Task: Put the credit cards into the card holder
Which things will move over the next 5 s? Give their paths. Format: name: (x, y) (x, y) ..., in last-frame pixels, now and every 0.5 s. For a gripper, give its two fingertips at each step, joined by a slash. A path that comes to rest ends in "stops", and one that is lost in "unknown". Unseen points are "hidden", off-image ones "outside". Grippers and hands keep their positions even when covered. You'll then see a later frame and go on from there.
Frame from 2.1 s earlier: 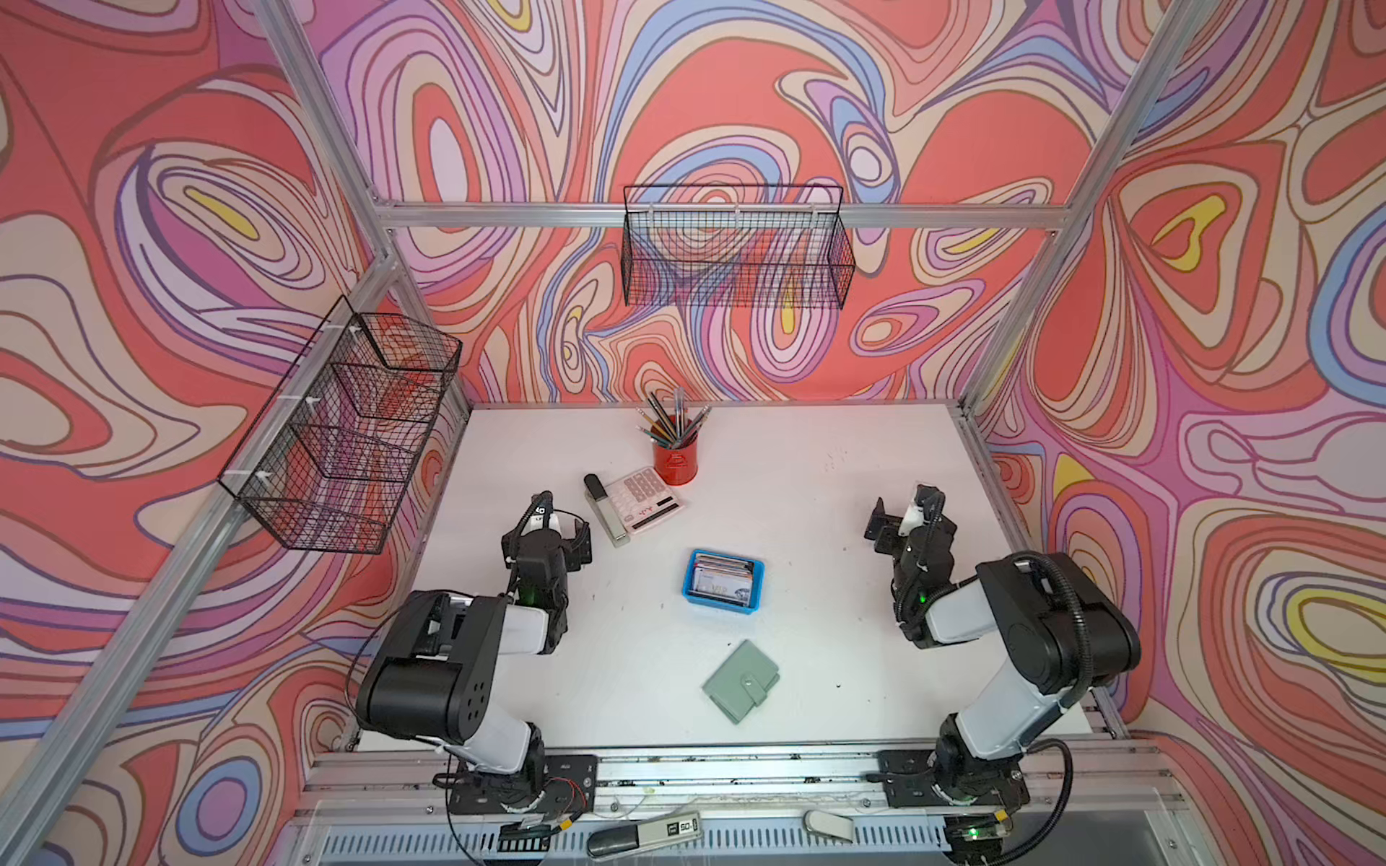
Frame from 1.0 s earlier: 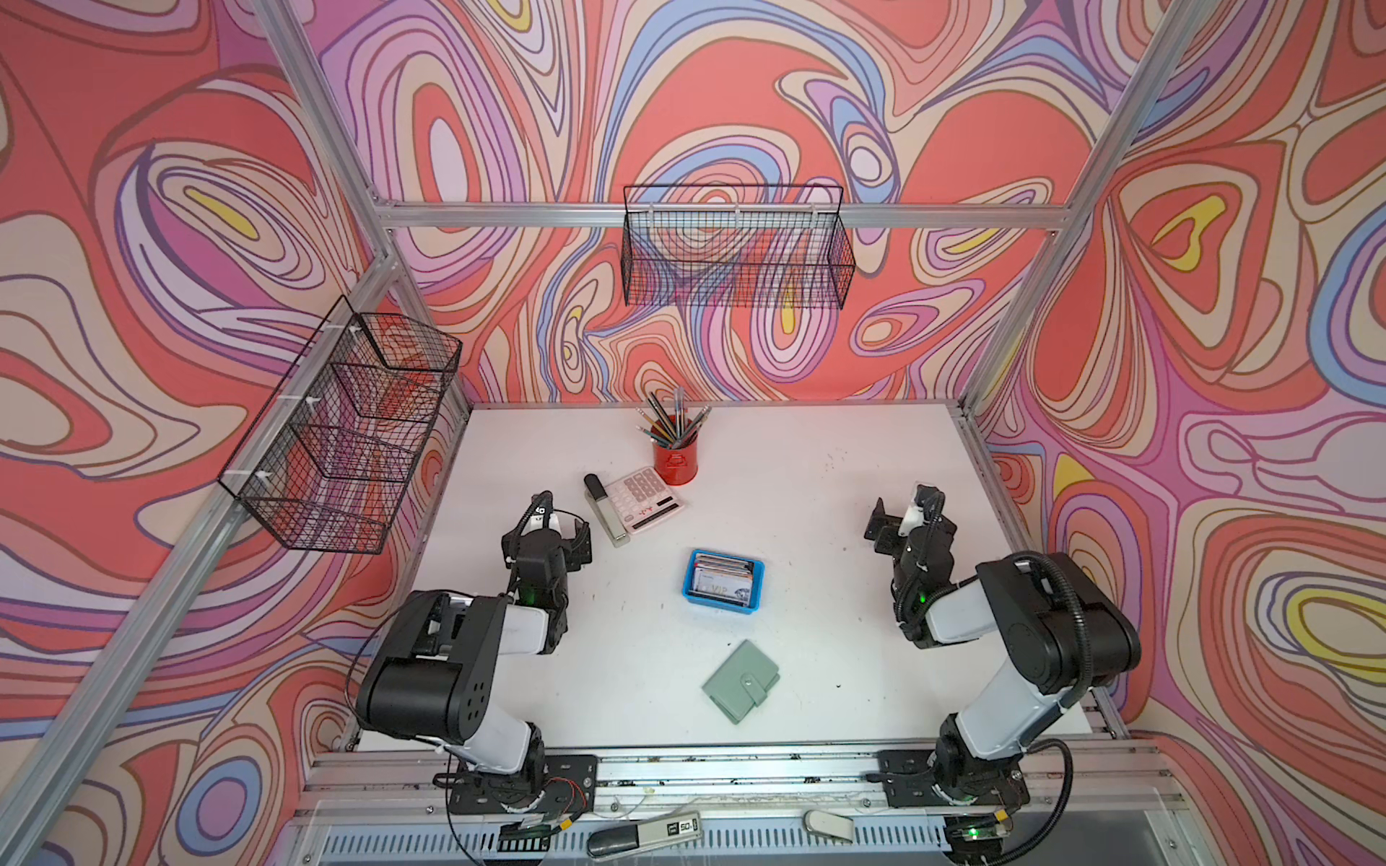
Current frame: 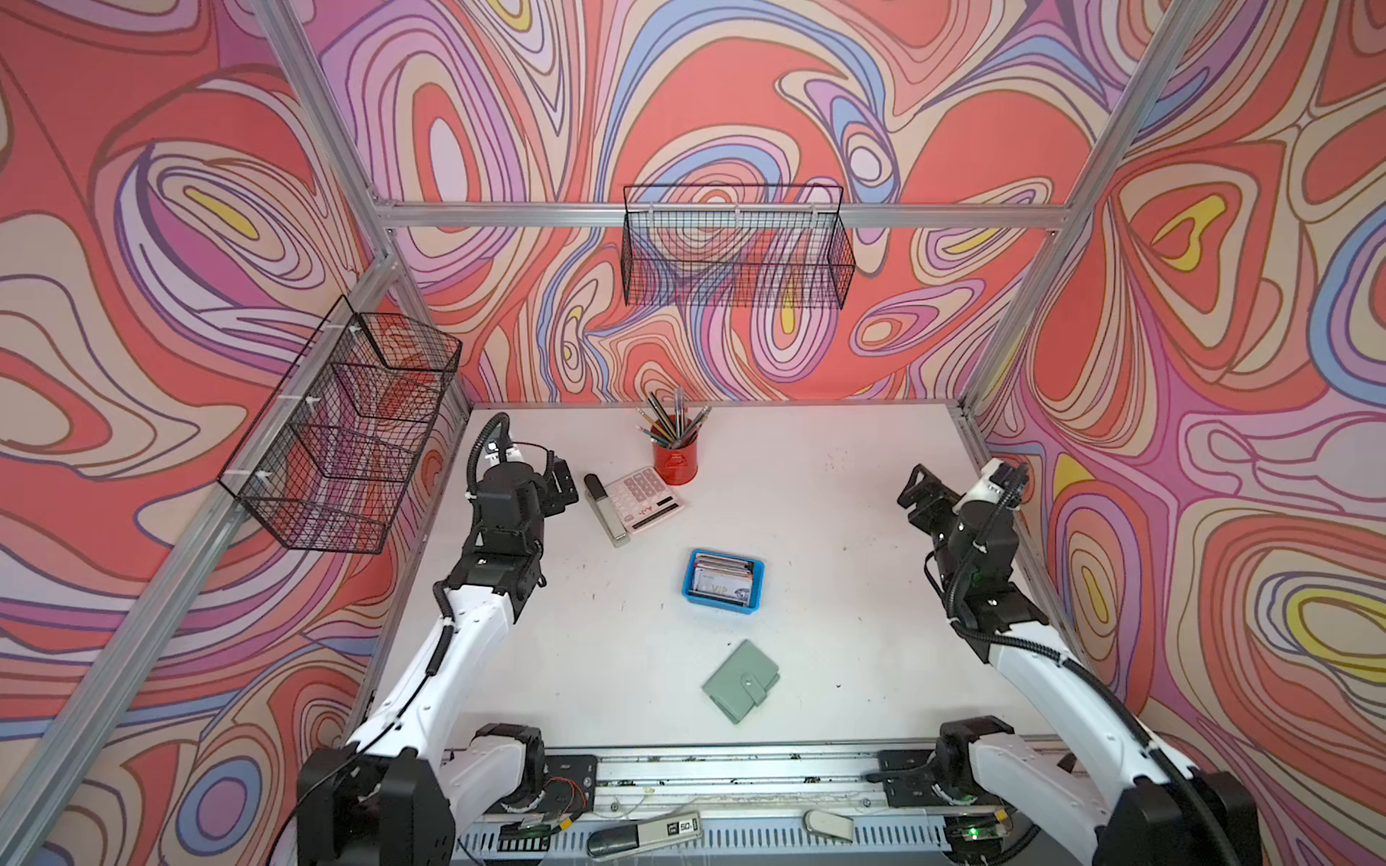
green card holder: (741, 680) (741, 680) (741, 680) (741, 680) (740, 679) (739, 674) (737, 671) (729, 640) (711, 568) (695, 537) (681, 535)
robot's left gripper: (498, 475)/(556, 459) (537, 523)/(587, 501) (583, 597)/(604, 581) (684, 650)/(700, 650) (718, 664)/(732, 666) (721, 675)/(735, 678) (722, 670)/(737, 672) (733, 674)/(734, 675) (706, 596)/(708, 595) (640, 510)/(642, 509) (652, 545)/(654, 544)
robot's right gripper: (917, 468)/(959, 495) (843, 531)/(878, 545) (779, 608)/(806, 611) (757, 676)/(776, 678) (752, 700)/(773, 703) (734, 681)/(758, 690) (736, 662)/(757, 673) (741, 660)/(760, 671) (755, 565)/(787, 577) (737, 487)/(773, 489) (690, 531)/(721, 522)

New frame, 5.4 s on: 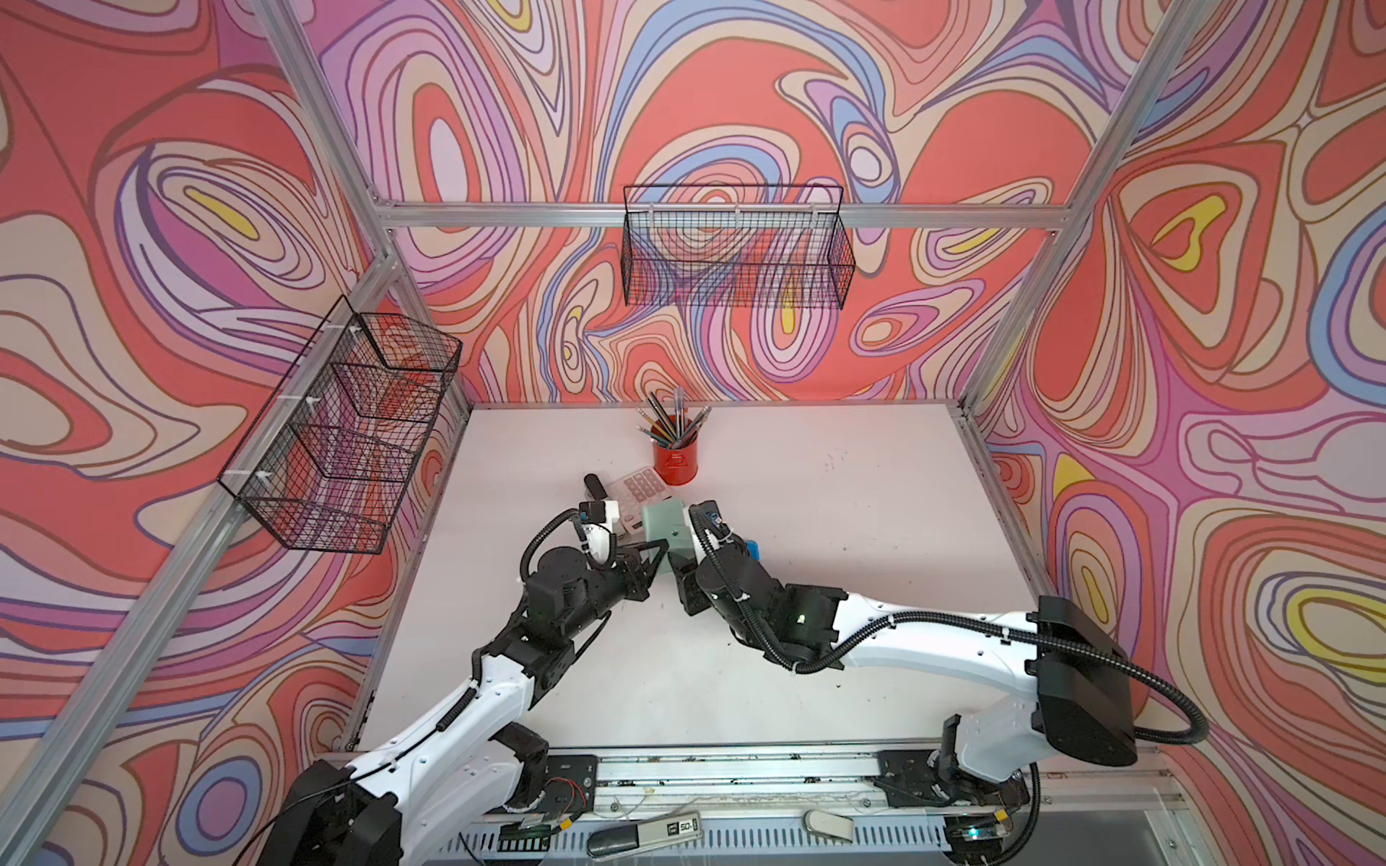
robot's right gripper: (669, 554)/(697, 543) (675, 537)/(700, 529) (675, 531)/(700, 523) (668, 532)/(690, 526) (672, 533)/(677, 532) (674, 532)/(674, 532) (677, 532)/(677, 532) (714, 530)/(714, 530) (739, 528)/(739, 528) (752, 542)/(765, 542) (711, 549)/(725, 543)

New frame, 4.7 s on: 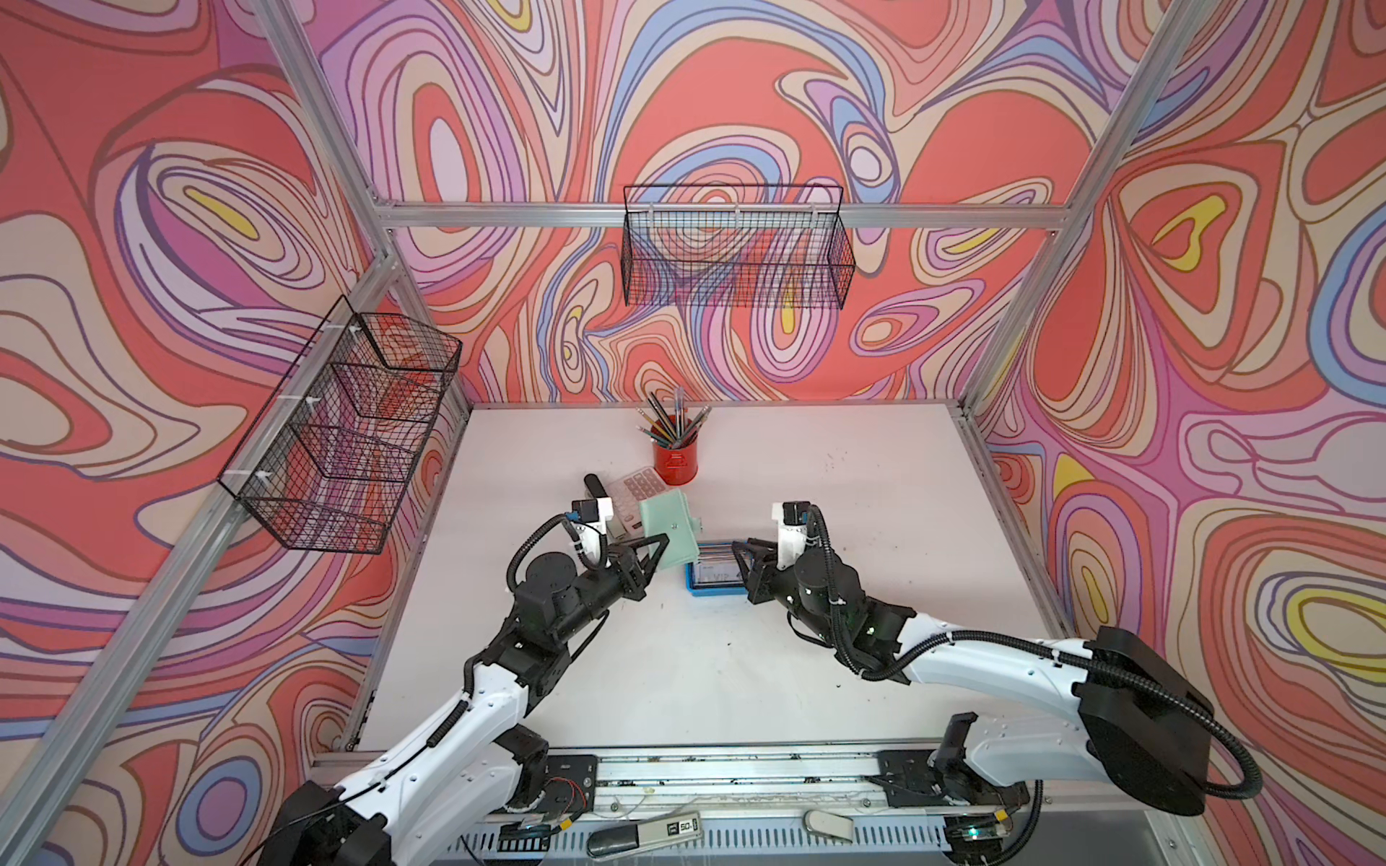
green card holder: (671, 528) (676, 530) (687, 530) (691, 530) (691, 530) (690, 530) (689, 530) (688, 530) (687, 528) (693, 527) (704, 529)
robot's left gripper: (665, 538)/(666, 538) (670, 541)/(671, 541) (681, 542)/(683, 542) (687, 541)/(688, 542) (687, 541)/(688, 541) (685, 540)/(686, 541) (685, 541)/(686, 541) (684, 540)/(685, 540) (682, 539)/(683, 540) (688, 536)/(689, 536) (699, 540)/(700, 540)
robot's right gripper: (733, 545)/(745, 543) (704, 554)/(718, 548) (717, 541)/(732, 537) (718, 540)/(731, 537) (719, 541)/(731, 537) (717, 541)/(730, 537) (716, 542)/(728, 538) (713, 542)/(730, 536) (708, 547)/(725, 539) stops

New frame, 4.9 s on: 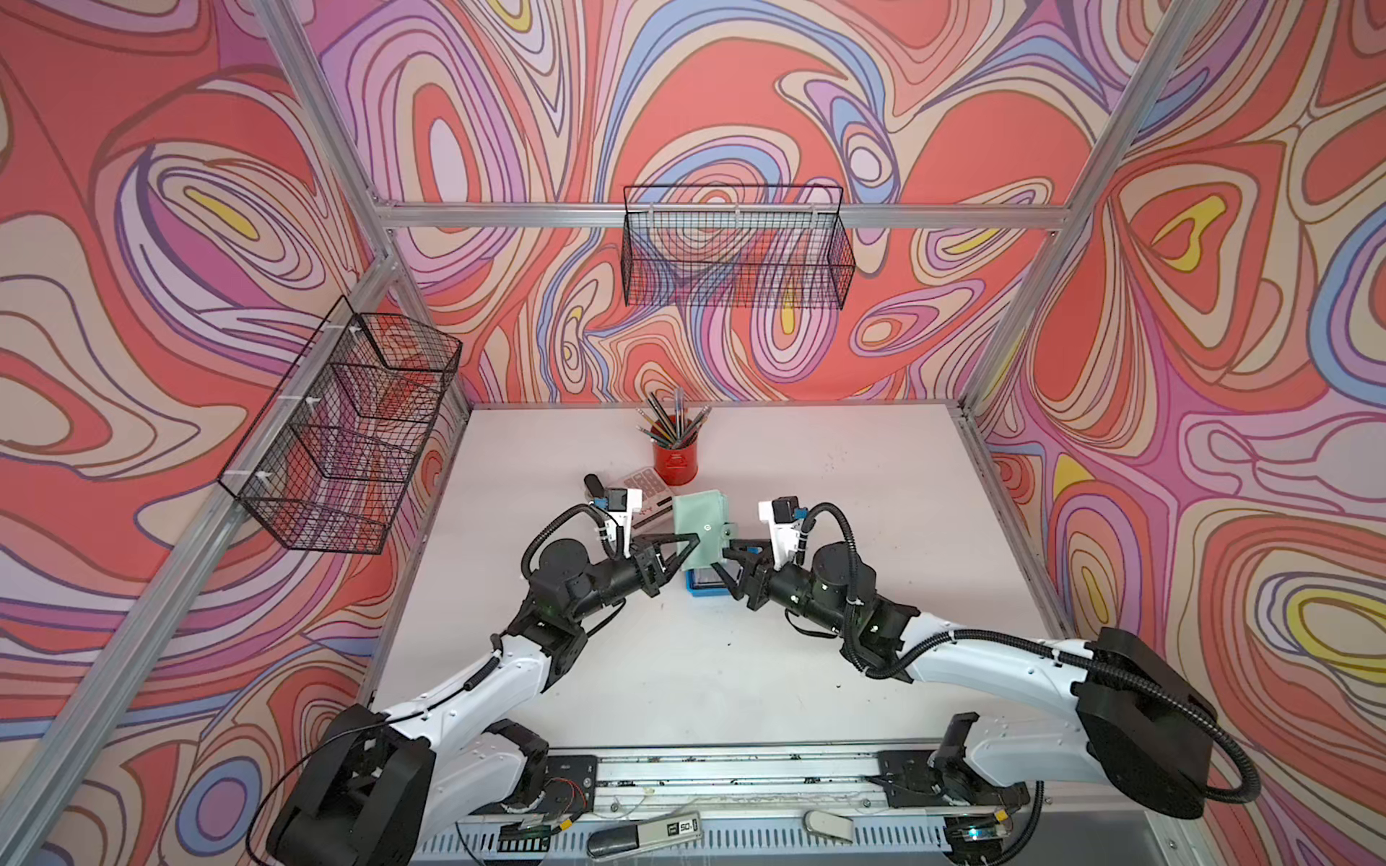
green card holder: (702, 528) (712, 529) (706, 532) (686, 543) (681, 547) (689, 538) (682, 552) (681, 627) (677, 636) stops
robot's left gripper: (697, 539)/(698, 540) (706, 537)/(710, 539) (660, 517)/(701, 528) (643, 523)/(693, 532) (645, 524)/(688, 531) (638, 521)/(674, 524) (648, 543)/(662, 542) (639, 623)/(639, 623) (639, 642)/(652, 640) (643, 644)/(644, 644) (642, 647)/(643, 647)
robot's right gripper: (705, 554)/(721, 545) (712, 552)/(712, 551) (711, 547)/(711, 547) (684, 568)/(684, 568) (688, 566)/(688, 566) (710, 553)/(710, 553) (711, 565)/(711, 565) (706, 651)/(706, 651) (695, 651)/(695, 651) (693, 654)/(701, 655) (709, 626)/(726, 627)

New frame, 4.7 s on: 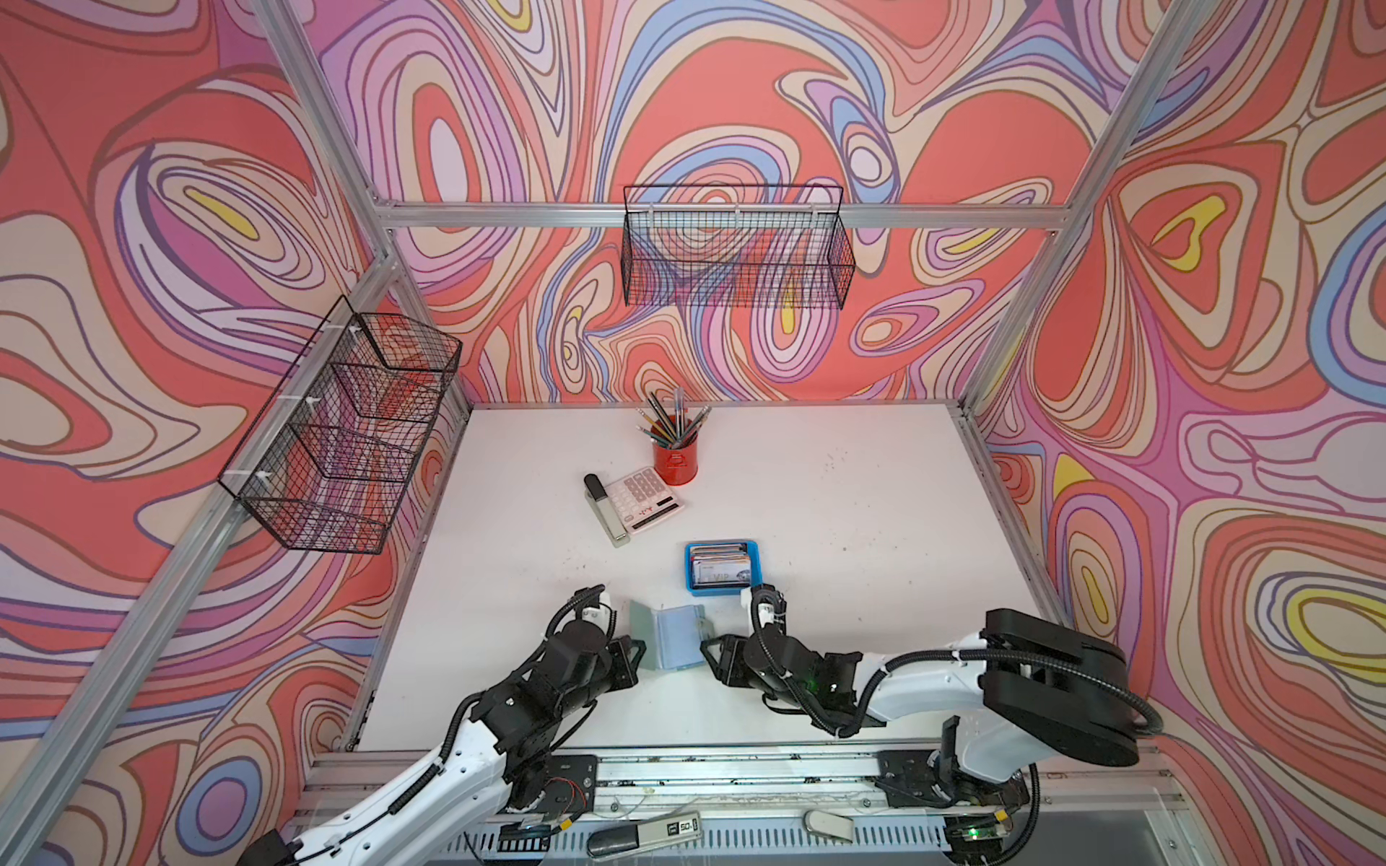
blue tray of credit cards: (723, 567) (723, 567) (723, 567) (723, 567) (723, 567) (723, 567) (723, 567) (723, 567) (726, 572) (746, 573) (775, 578)
robot's left gripper: (642, 646)/(643, 646) (642, 648)/(643, 648) (639, 651)/(641, 650) (619, 657)/(633, 652) (614, 657)/(625, 653) (618, 654)/(633, 649) (610, 624)/(637, 616) (676, 594)/(694, 588) (696, 596)/(715, 589) (721, 582)/(746, 574) (764, 593)/(787, 590)
robot's right gripper: (702, 646)/(719, 648) (684, 625)/(700, 624) (688, 631)/(700, 630) (726, 634)/(735, 634) (725, 636)/(733, 636) (708, 563)/(730, 563) (732, 517)/(755, 515) (719, 522)/(740, 520) (721, 539)/(738, 538) (746, 560)/(762, 561) (785, 575)/(805, 579)

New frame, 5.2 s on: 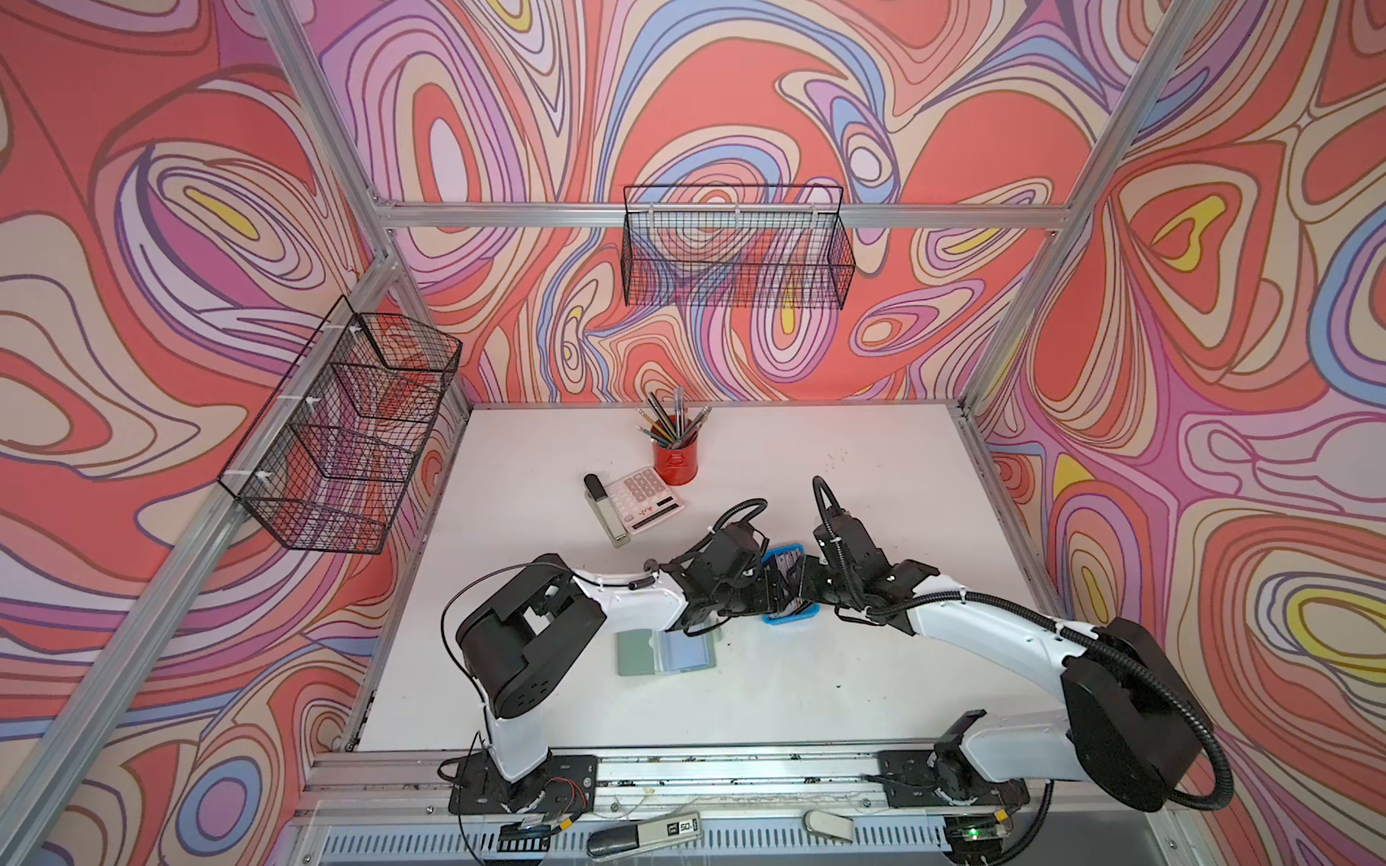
robot's left gripper: (765, 598)/(795, 595) (725, 566)/(764, 564) (615, 635)/(645, 630) (609, 651)/(633, 643) (622, 650)/(633, 647) (625, 649)/(634, 646) (629, 648)/(638, 645) (631, 649)/(640, 646) (631, 650)/(641, 647) (633, 649)/(643, 646) (650, 626)/(672, 621)
robot's right gripper: (788, 575)/(808, 578) (809, 561)/(836, 567) (691, 642)/(717, 635) (677, 642)/(701, 638) (679, 643)/(701, 640) (666, 642)/(686, 639) (660, 645)/(677, 643) (661, 641)/(678, 640) (668, 635)/(688, 634) (667, 625)/(695, 623) (689, 625)/(717, 623)

